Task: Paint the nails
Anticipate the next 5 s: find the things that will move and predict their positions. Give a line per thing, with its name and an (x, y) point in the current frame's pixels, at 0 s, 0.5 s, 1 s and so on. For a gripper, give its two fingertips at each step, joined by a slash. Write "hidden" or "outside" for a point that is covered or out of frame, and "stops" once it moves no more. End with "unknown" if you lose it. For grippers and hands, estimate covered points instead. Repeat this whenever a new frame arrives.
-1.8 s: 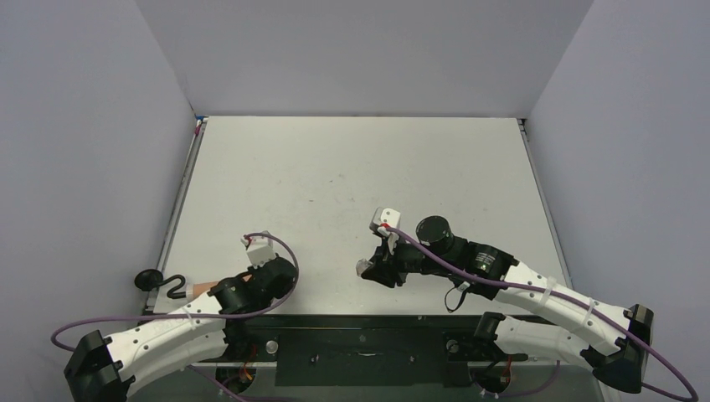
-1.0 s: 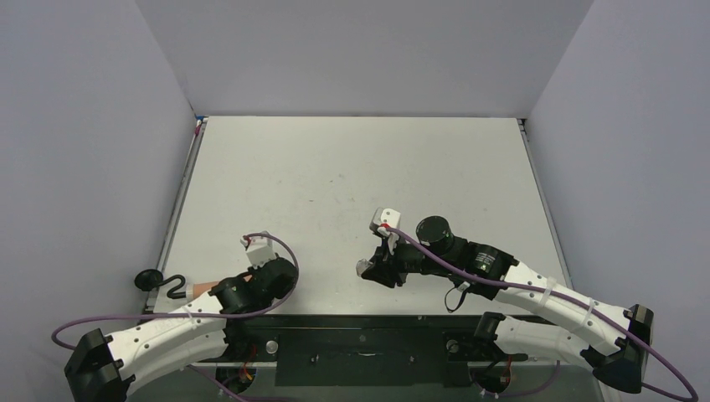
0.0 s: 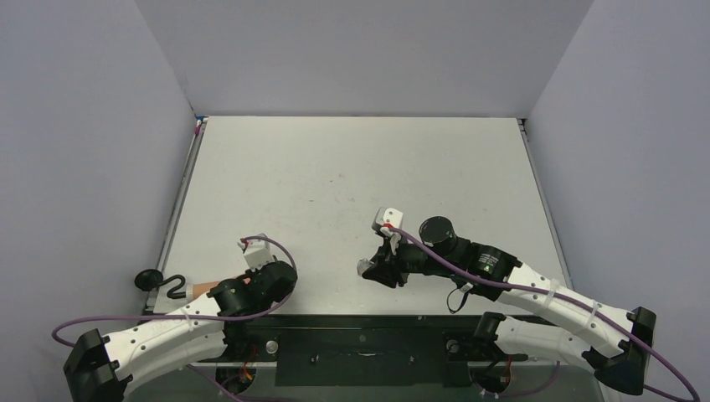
clear nail polish bottle: (365, 268) (365, 269) (365, 269) (364, 269) (364, 269) (364, 269) (364, 269) (358, 271) (353, 269) stops
white brush cap: hidden hidden hidden hidden hidden hidden hidden (328, 240) (343, 251) stops
robot's left gripper: (281, 278)/(285, 277) (280, 277)/(284, 275) (281, 276)/(285, 274) (283, 274)/(287, 273) (282, 275)/(286, 273) (279, 277)/(283, 275) (293, 254)/(297, 254) (323, 233)/(328, 235) (340, 244)/(343, 247) stops
robot's right gripper: (363, 274)/(366, 266) (364, 275)/(367, 268) (363, 276)/(366, 268) (363, 276)/(365, 269) (363, 276)/(366, 269) (363, 276)/(366, 269) (362, 275)/(365, 268) (357, 278)/(359, 269) (350, 275)/(351, 266) stops

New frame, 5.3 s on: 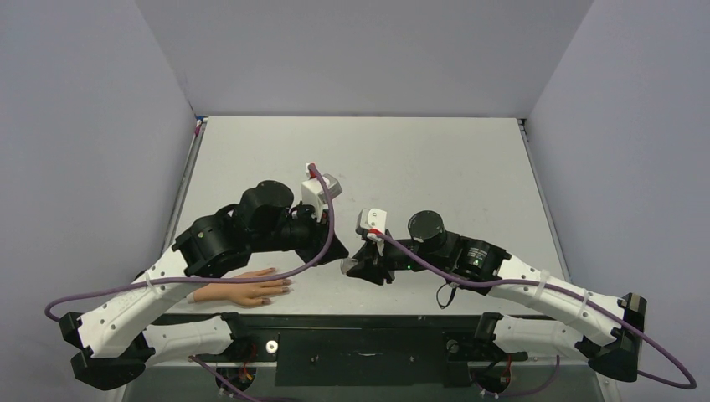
clear nail polish bottle: (349, 267) (348, 268) (348, 275) (348, 284) (349, 285) (349, 282) (348, 280) (348, 280) (351, 287) (353, 294) (355, 293)
white brush cap: (345, 257) (346, 261) (345, 269) (345, 275) (345, 276) (344, 273) (345, 272) (345, 271) (347, 277) (348, 283) (349, 284)
robot's left gripper: (344, 249)/(347, 252) (346, 254)/(349, 257) (347, 261)/(349, 265) (347, 271)/(348, 277) (343, 252)/(348, 286) (333, 242)/(343, 268) (338, 256)/(345, 273) (347, 263)/(349, 267) (350, 271)/(351, 276) (352, 282)/(351, 287) (352, 262)/(345, 306)
robot's right gripper: (347, 272)/(349, 263) (346, 270)/(348, 261) (347, 277)/(348, 269) (347, 289)/(346, 280) (347, 289)/(345, 280) (347, 288)/(346, 278) (347, 284)/(346, 275) (348, 284)/(346, 274) (351, 290)/(349, 280) (355, 300)/(351, 291) (358, 302)/(354, 292)

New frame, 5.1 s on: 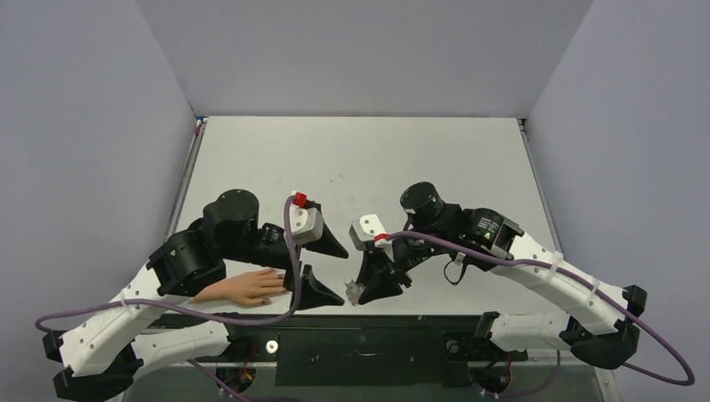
clear nail polish bottle: (356, 293) (356, 256) (359, 236) (361, 235) (361, 235) (361, 235) (361, 235) (361, 235) hidden (361, 235) (361, 235)
white brush cap: (349, 284) (352, 246) (360, 228) stops
robot's left gripper: (348, 255)/(344, 301) (298, 231)/(320, 266) (265, 235)/(299, 253) (268, 243)/(301, 260) stops
robot's right gripper: (358, 300)/(354, 291) (356, 261)/(357, 252) (358, 239)/(363, 234) (359, 237)/(365, 234) (356, 234)/(362, 231) (356, 234)/(363, 231) (350, 238)/(371, 230) (352, 238)/(376, 229) (357, 230)/(385, 222) (381, 230)/(411, 225) (395, 234)/(425, 230)

